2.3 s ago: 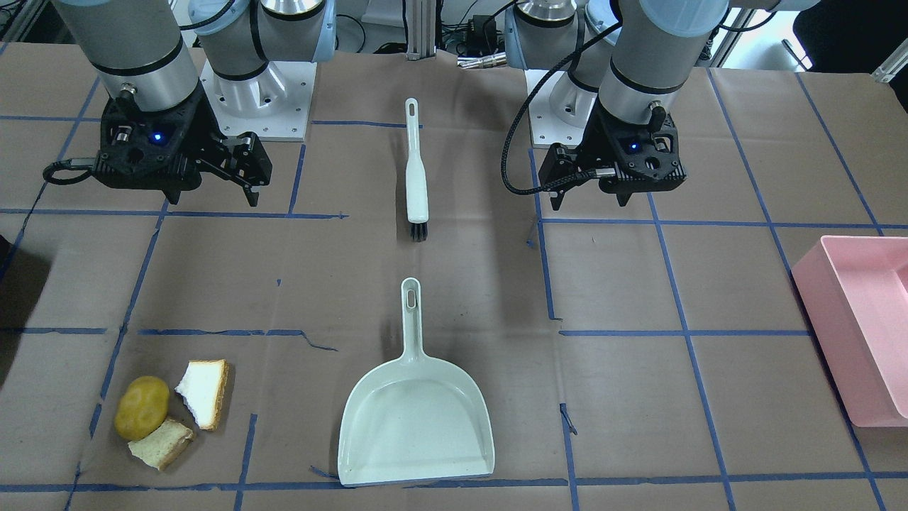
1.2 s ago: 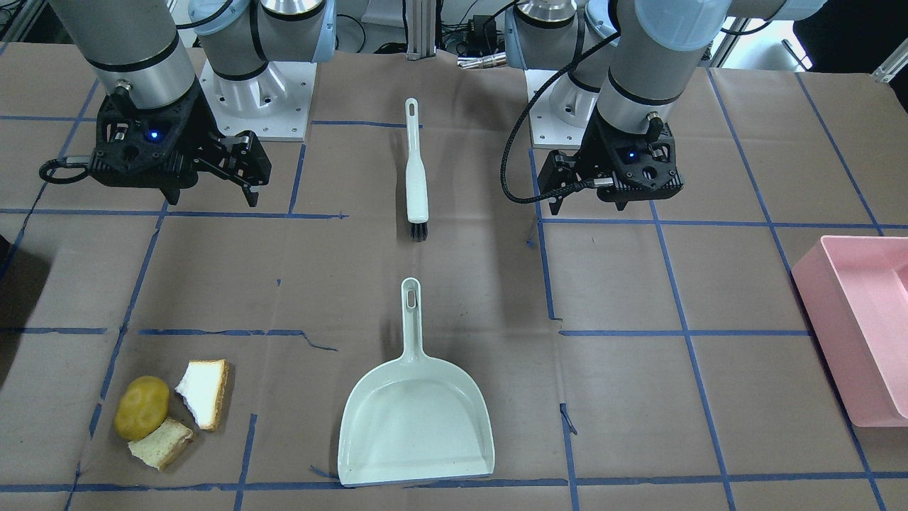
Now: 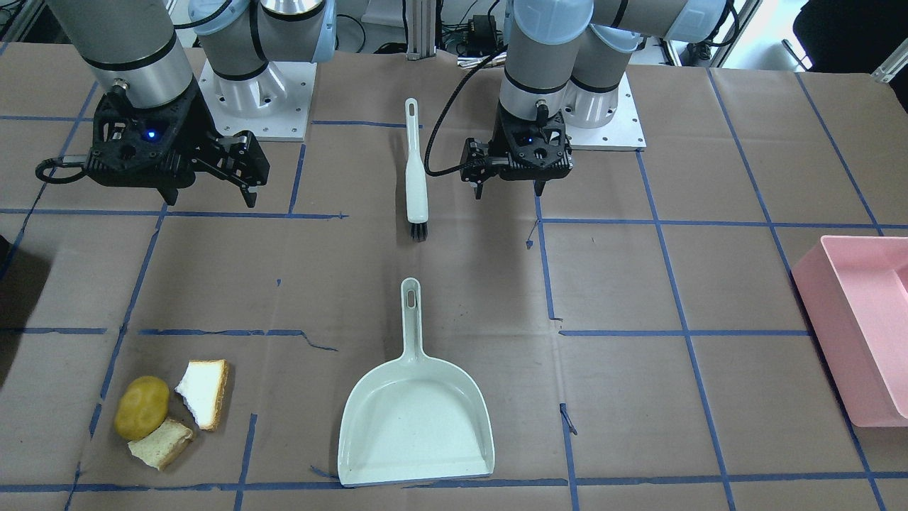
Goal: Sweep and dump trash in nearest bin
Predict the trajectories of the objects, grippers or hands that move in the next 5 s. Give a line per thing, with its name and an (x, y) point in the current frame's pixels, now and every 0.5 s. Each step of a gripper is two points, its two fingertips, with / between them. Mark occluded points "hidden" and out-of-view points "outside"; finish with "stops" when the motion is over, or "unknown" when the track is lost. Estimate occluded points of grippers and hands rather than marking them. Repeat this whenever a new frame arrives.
robot's left gripper: (535, 194)/(481, 196) (501, 166)/(452, 168) (479, 163)/(432, 162) (460, 163)/(413, 158) (430, 163)/(384, 154) (432, 156)/(387, 150) (434, 147)/(391, 144) (433, 144)/(391, 142) (430, 141)/(393, 139) (421, 143)/(402, 142) (417, 141)/(405, 141)

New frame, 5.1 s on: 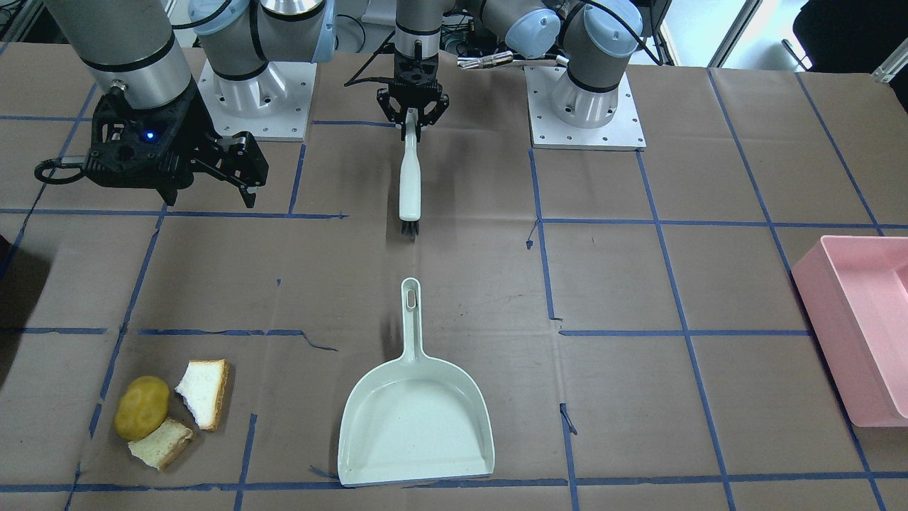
white hand brush with black bristles: (410, 170) (424, 175) (450, 188) (500, 217) (546, 243) (569, 253) (592, 262) (597, 266) stops
robot's left gripper: (416, 141)/(404, 140) (425, 136)/(412, 135) (447, 148)/(434, 148) (490, 172)/(475, 172) (549, 187)/(533, 187) (587, 195)/(570, 196) (592, 200)/(575, 200) (608, 207)/(591, 209) (610, 207)/(593, 207) (605, 208)/(588, 207) (600, 211)/(583, 209)
robot's right gripper: (251, 204)/(179, 202) (252, 204)/(180, 202) (250, 203)/(177, 201) (250, 201)/(177, 199) (263, 209)/(192, 207) (297, 226)/(227, 224) (371, 255)/(303, 255) (435, 280)/(370, 280) (446, 292)/(387, 289) (444, 311)/(387, 309) (438, 327)/(383, 325)

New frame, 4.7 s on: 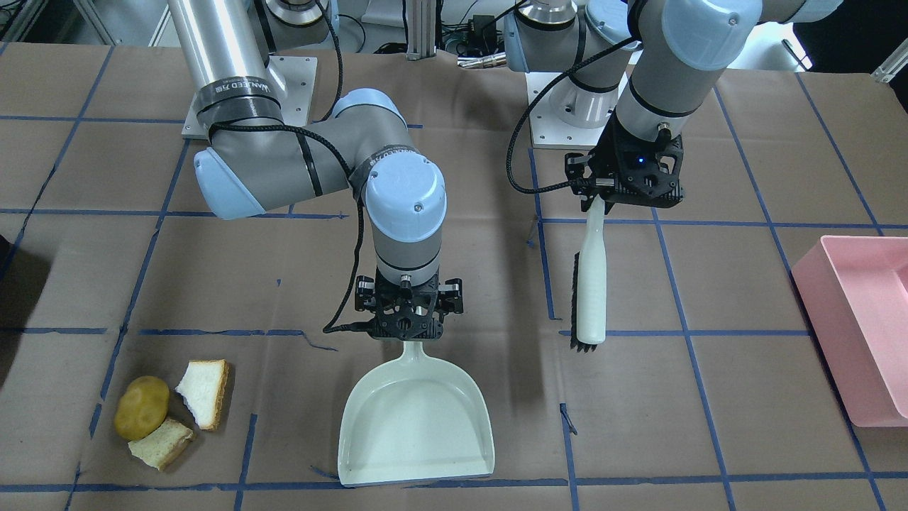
pale green dustpan: (416, 406) (416, 406) (416, 406) (415, 406) (411, 407) (407, 407) (394, 402) (378, 394) (317, 389) (249, 384) (172, 376)
robot's right gripper: (440, 316)/(383, 314) (440, 330)/(386, 329) (441, 334)/(388, 332) (435, 336)/(391, 334) (429, 337)/(394, 335) (418, 339)/(400, 338) (417, 336)/(398, 336) (405, 319)/(385, 318) (341, 303)/(318, 303) (259, 294)/(235, 297) (136, 288)/(111, 297)

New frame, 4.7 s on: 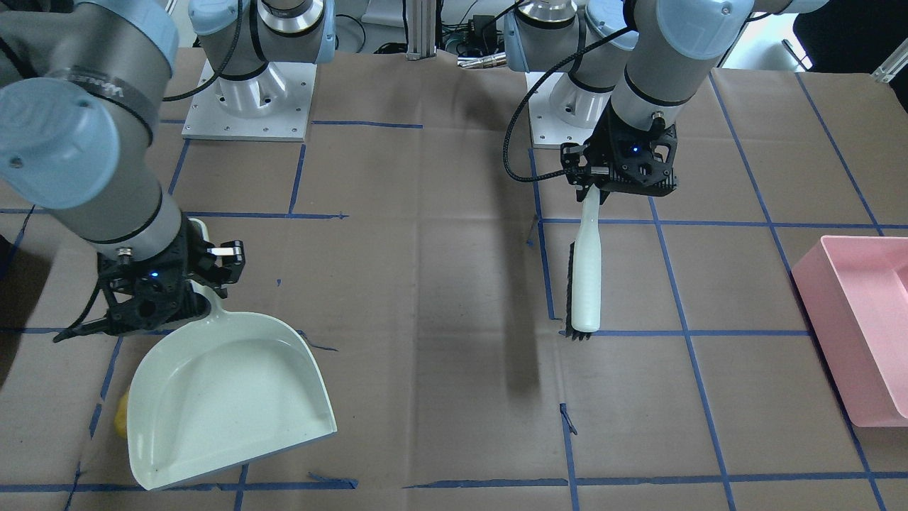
white hand brush with black bristles: (586, 260) (585, 260) (585, 260) (582, 262) (551, 275) (482, 299) (413, 324) (345, 346) (289, 363) (263, 369) (236, 375)
pale green dustpan: (227, 382) (145, 373) (63, 365) (26, 362) (13, 366) (16, 378) (19, 390) (24, 399) (30, 402) (33, 402) (37, 402)
robot's left gripper: (597, 200)/(580, 198) (595, 200)/(579, 198) (595, 200)/(579, 199) (593, 203)/(577, 201) (573, 205)/(557, 204) (501, 232)/(485, 231) (443, 255)/(427, 253) (371, 281)/(354, 278) (308, 306)/(291, 305) (277, 319)/(261, 319) (252, 323)/(236, 323)
robot's right gripper: (223, 291)/(198, 297) (93, 286)/(67, 297) outside outside outside outside outside outside outside outside outside

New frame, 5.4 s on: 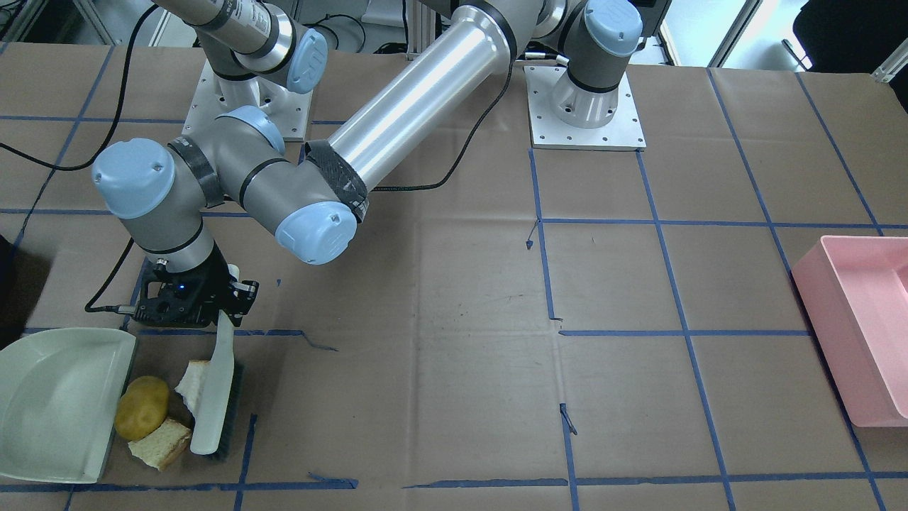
white hand brush with black bristles: (217, 379) (176, 374) (135, 369) (107, 358) (91, 343) (78, 329) (126, 322) (187, 292) (256, 253) (324, 214) (357, 201)
pale green dustpan: (40, 402) (40, 402) (40, 402) (40, 402) (40, 403) (40, 403) (40, 403) (47, 402) (57, 401) (68, 399) (65, 379)
yellow potato: (142, 407) (109, 413) (75, 419) (51, 424) (35, 429) (20, 433) (22, 434) (29, 433) (39, 431) (49, 429) (43, 410)
white bread slice: (200, 390) (160, 385) (121, 380) (102, 377) (101, 375) (101, 373) (102, 374) (109, 373) (118, 371) (127, 369) (125, 350)
small bread chunk: (160, 444) (139, 447) (117, 450) (99, 451) (84, 451) (71, 451) (73, 452) (80, 451) (89, 448) (97, 446) (93, 428)
robot's left gripper: (238, 324)/(222, 323) (209, 325)/(192, 325) (165, 315)/(148, 313) (115, 288)/(96, 286) (82, 251)/(62, 249) (83, 261)/(62, 261) (123, 263)/(104, 263) (186, 239)/(168, 240) (259, 201)/(243, 201) (335, 170)/(321, 169) (397, 145)/(384, 144)

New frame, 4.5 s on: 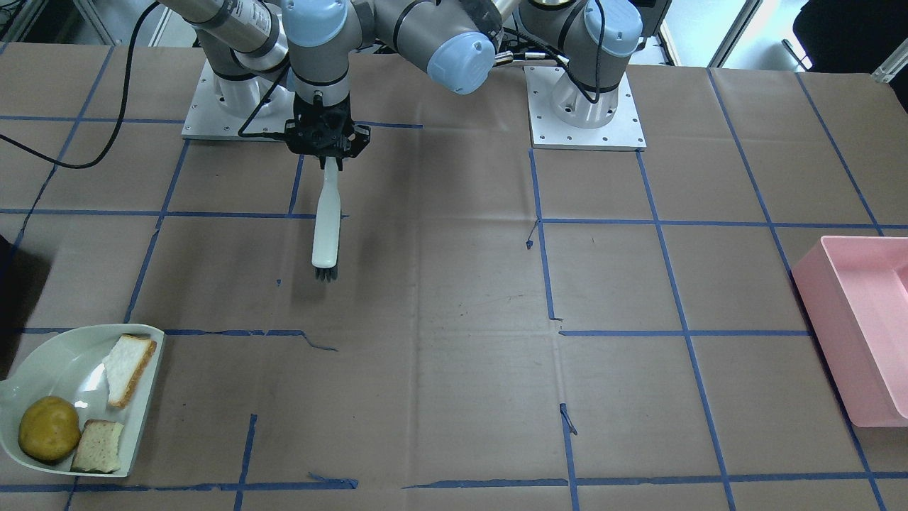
white hand brush with black bristles: (328, 212) (358, 201) (389, 190) (419, 179) (419, 182) stops
pale green dustpan: (68, 399) (64, 378) (61, 357) (57, 337) (28, 305) (0, 275) hidden hidden hidden hidden hidden
yellow potato: (50, 429) (43, 408) (36, 388) (28, 368) hidden hidden hidden hidden hidden hidden hidden
white bread slice: (128, 369) (125, 348) (122, 328) (119, 307) (81, 275) (44, 246) hidden hidden hidden hidden hidden
small bread chunk: (98, 446) (93, 427) (88, 408) (84, 389) (45, 359) (9, 331) hidden hidden hidden hidden hidden
robot's left gripper: (339, 168)/(324, 167) (400, 145)/(387, 144) (422, 140)/(409, 140) (426, 143)/(414, 143) (425, 148)/(412, 147) (425, 149)/(412, 149) (426, 152)/(414, 151) (431, 153)/(414, 153) (436, 153)/(406, 153) (434, 158)/(388, 156) (479, 166)/(426, 161)

